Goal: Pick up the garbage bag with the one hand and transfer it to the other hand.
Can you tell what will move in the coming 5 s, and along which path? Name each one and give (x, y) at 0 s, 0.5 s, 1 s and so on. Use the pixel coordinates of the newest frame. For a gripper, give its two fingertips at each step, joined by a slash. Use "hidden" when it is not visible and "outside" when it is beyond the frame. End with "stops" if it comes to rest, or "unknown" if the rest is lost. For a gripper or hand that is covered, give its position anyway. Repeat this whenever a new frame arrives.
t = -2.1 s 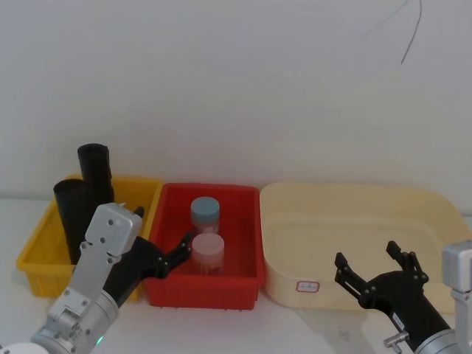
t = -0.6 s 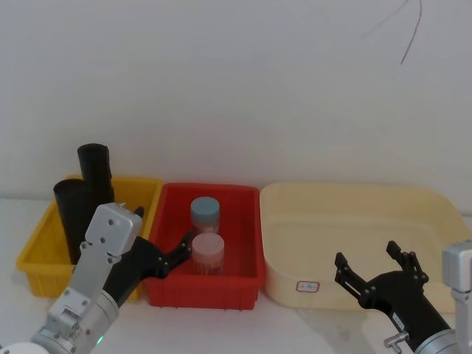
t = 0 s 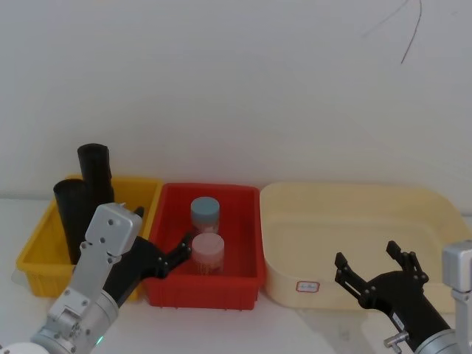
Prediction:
robot's left gripper: (146, 210)/(191, 235) (146, 209)/(192, 235) (151, 183)/(197, 211) (107, 181)/(154, 207) (36, 206)/(86, 227) (4, 215)/(54, 230) (29, 213)/(75, 226) (54, 214)/(96, 230) (66, 210)/(107, 226) (75, 210)/(111, 224) (85, 212)/(105, 220)

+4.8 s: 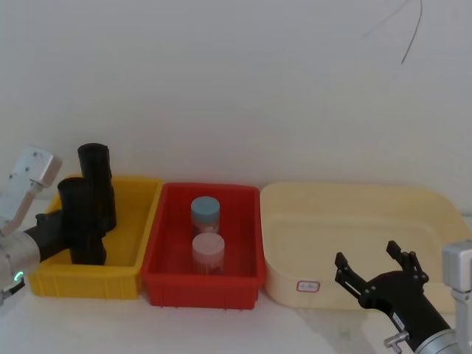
robot's right gripper: (339, 256)/(388, 244) (334, 255)/(382, 242) (292, 251)/(335, 233) (231, 238)/(272, 213) (201, 238)/(239, 211) (188, 243)/(225, 216) (185, 249)/(221, 224) (187, 254)/(223, 229) (192, 258)/(227, 235) (199, 255)/(223, 239) (199, 255)/(223, 239)

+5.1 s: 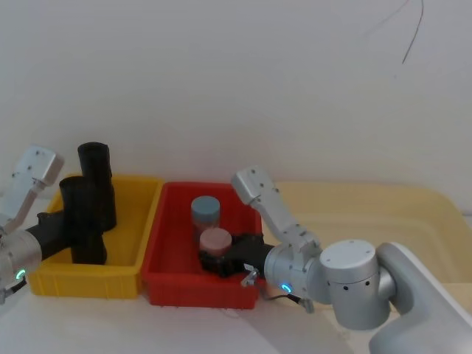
black garbage bag roll: (83, 220) (83, 220) (83, 220) (83, 220) (83, 220) (83, 220) (88, 207) (105, 167) (134, 133) (167, 126) (195, 136)
pink-lidded toothpick jar: (214, 252) (221, 232) (254, 192) (309, 185) (340, 210) (352, 228) (347, 228) stops
robot's left gripper: (87, 212)/(104, 219) (87, 212)/(104, 219) (87, 212)/(104, 219) (87, 212)/(104, 219) (87, 212)/(104, 219) (87, 212)/(104, 219) (91, 197)/(109, 205) (111, 153)/(127, 162) (145, 117)/(160, 129) (178, 111)/(191, 124) (210, 129)/(221, 141)
robot's right gripper: (200, 253)/(224, 237) (208, 226)/(234, 212) (241, 186)/(270, 176) (293, 174)/(324, 166) (341, 181)/(384, 171) (366, 187)/(417, 176) (373, 189)/(425, 178) (375, 189)/(427, 178) (371, 185)/(422, 172) (346, 178)/(395, 159) (321, 181)/(367, 158)

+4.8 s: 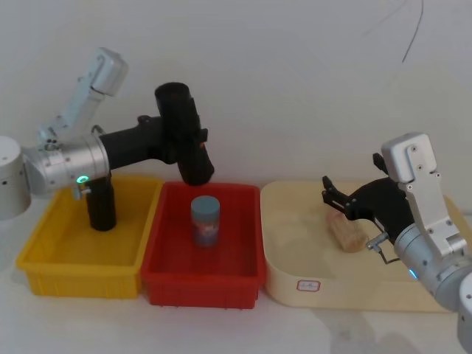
black garbage bag roll: (184, 133) (212, 141) (229, 146) stops
robot's left gripper: (196, 122)/(208, 134) (227, 133)/(238, 145) (242, 135)/(252, 146) (240, 138)/(251, 149) stops
robot's right gripper: (326, 180)/(373, 157) (321, 186)/(368, 162) (308, 196)/(356, 172) (286, 200)/(334, 175) (265, 202)/(310, 174) (247, 204)/(288, 174) (236, 198)/(276, 168) (226, 194)/(264, 164) (220, 188)/(258, 160) (212, 183)/(250, 156) (209, 176)/(247, 150)

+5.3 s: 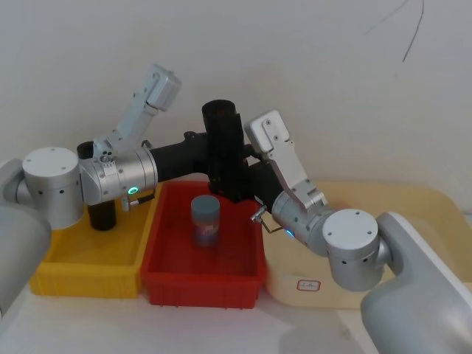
black garbage bag roll: (229, 150) (229, 150) (229, 150) (229, 150) (229, 150) (244, 148) (281, 143) (317, 139) (338, 176) (354, 223) (367, 261)
robot's left gripper: (238, 138)/(250, 150) (238, 138)/(250, 149) (238, 138)/(250, 149) (238, 138)/(250, 149) (238, 138)/(250, 150) (234, 133)/(256, 155) stops
robot's right gripper: (209, 174)/(247, 149) (213, 169)/(240, 151) (215, 167)/(238, 152) (217, 165)/(237, 153) (217, 165)/(237, 153) (221, 163)/(240, 151) (250, 152)/(270, 141) (303, 152)/(324, 143) (343, 173)/(371, 164) (349, 185)/(396, 172) (353, 188)/(401, 175)

